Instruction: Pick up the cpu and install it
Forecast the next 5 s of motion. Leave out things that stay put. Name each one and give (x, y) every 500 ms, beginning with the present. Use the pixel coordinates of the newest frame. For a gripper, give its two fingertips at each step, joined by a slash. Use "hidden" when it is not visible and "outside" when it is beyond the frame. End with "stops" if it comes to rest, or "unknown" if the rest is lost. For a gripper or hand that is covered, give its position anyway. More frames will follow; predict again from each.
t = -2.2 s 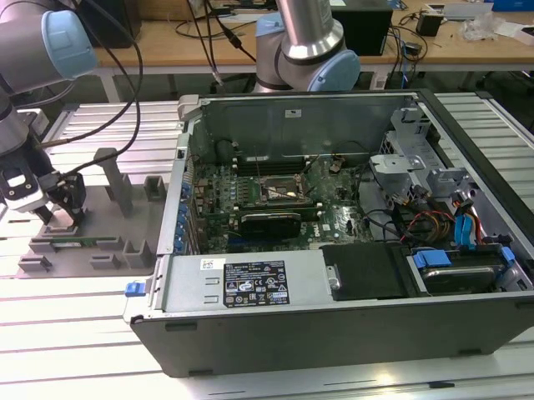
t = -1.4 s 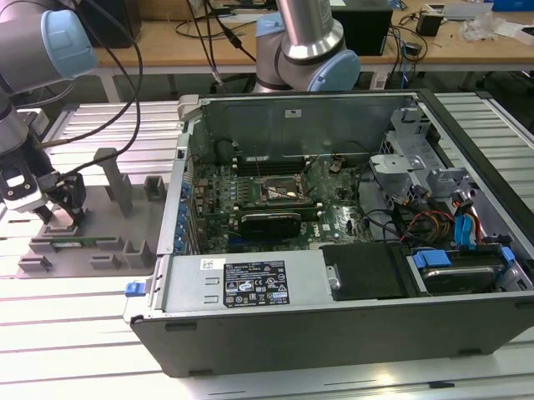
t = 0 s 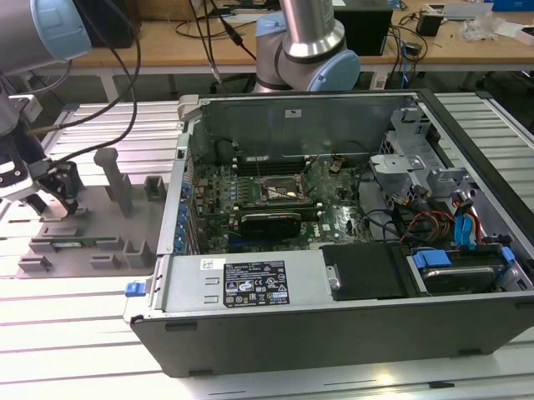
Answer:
silver square CPU: (54, 213) (50, 206) (46, 199) (42, 192) (38, 185) (34, 180) (31, 175) (28, 170) (21, 161) (15, 153) (11, 144)
gripper: (69, 217)/(42, 219) (67, 214)/(39, 216) (65, 211)/(37, 213) (55, 195)/(27, 197) (53, 191)/(24, 193) (50, 186)/(20, 187) (47, 181)/(17, 183) (44, 175)/(13, 177) (39, 168)/(8, 169) (35, 160)/(3, 162) (30, 152)/outside

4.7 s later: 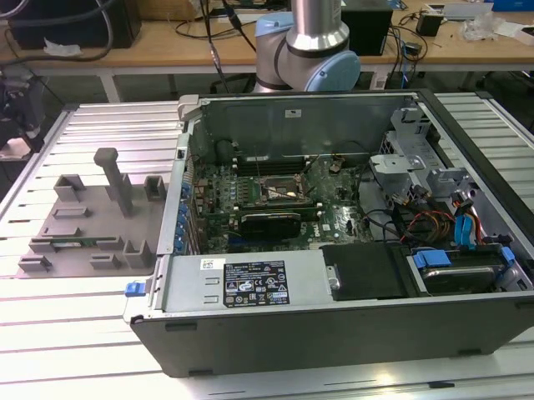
silver square CPU: (13, 150) (10, 141) (7, 131) (4, 122) (1, 113) (6, 110) (13, 109) (20, 108) (28, 107) (42, 107) (56, 107)
gripper: (33, 157)/(1, 159) (29, 150)/outside (22, 139)/outside (14, 124)/outside (11, 119)/outside (16, 118)/outside (29, 118)/outside (39, 117)/(4, 119) (53, 117)/(18, 119) (63, 116)/(28, 118) (77, 116)/(43, 118)

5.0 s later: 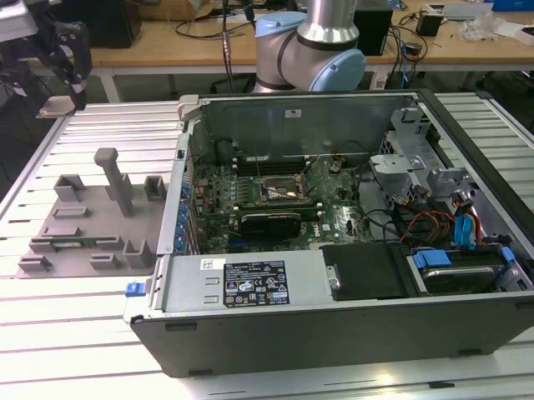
silver square CPU: (56, 107) (70, 106) (84, 106) (98, 105) (109, 105) (120, 105) (131, 104) (141, 103) (152, 103) (163, 103) (176, 102)
gripper: (77, 116)/(43, 118) (93, 115)/(58, 117) (107, 115)/(72, 116) (120, 114)/(86, 116) (132, 114)/(97, 115) (143, 113)/(109, 115) (152, 113)/(118, 115) (161, 113)/(127, 114) (172, 112)/(139, 114) (183, 112)/(150, 114) (194, 112)/(161, 113)

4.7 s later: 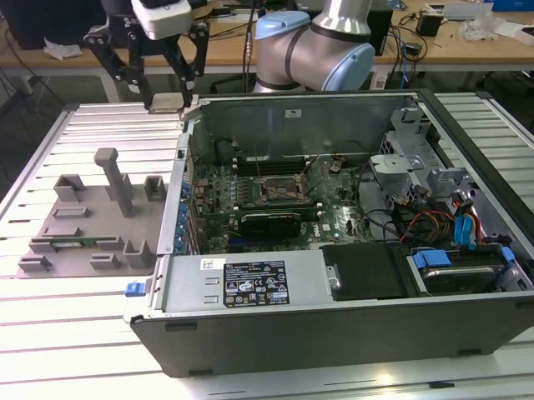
silver square CPU: (167, 102) (182, 102) (197, 102) (212, 102) (227, 102) (242, 102) (252, 102) (259, 102) (263, 103) (267, 107) (270, 111)
gripper: (188, 112)/(154, 113) (201, 111)/(167, 113) (214, 111)/(181, 113) (232, 111)/(198, 112) (245, 110)/(212, 112) (260, 110)/(227, 112) (273, 110)/(240, 111) (278, 109)/(246, 111) (279, 111)/(247, 113) (282, 114)/(249, 116) (285, 119)/(253, 120)

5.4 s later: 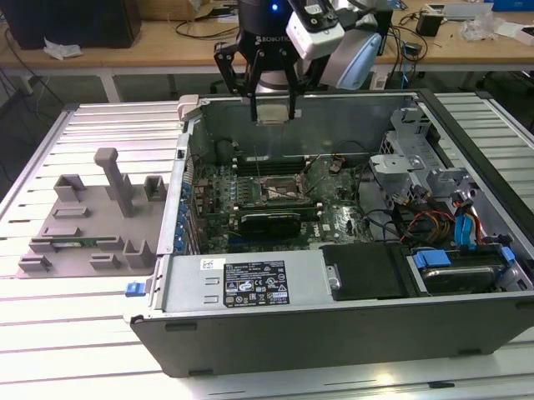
silver square CPU: (272, 114) (274, 118) (275, 121) (277, 124) (279, 128) (281, 134) (284, 141) (284, 145) (283, 150) (282, 156) (282, 158)
gripper: (287, 122)/(256, 124) (289, 125)/(258, 127) (291, 129)/(260, 130) (292, 133)/(261, 134) (293, 137)/(263, 137) (295, 141)/(265, 141) (297, 148)/(268, 149) (297, 153)/(268, 154) (296, 159)/(267, 159) (295, 163)/(267, 163) (294, 166)/(267, 167)

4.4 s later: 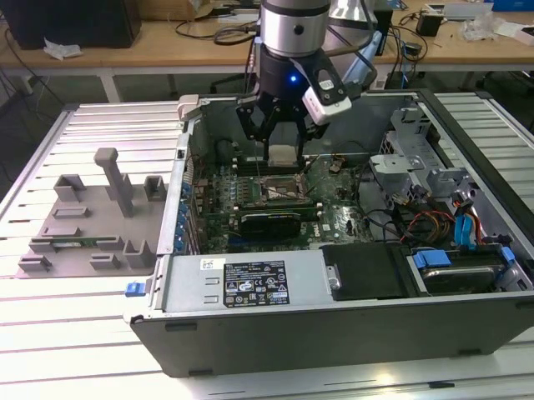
silver square CPU: (282, 155) (282, 158) (282, 160) (281, 163) (281, 165) stops
gripper: (295, 162)/(267, 163) (294, 165)/(267, 166) (294, 168)/(266, 169) (294, 168)/(266, 169) (294, 172)/(267, 174) stops

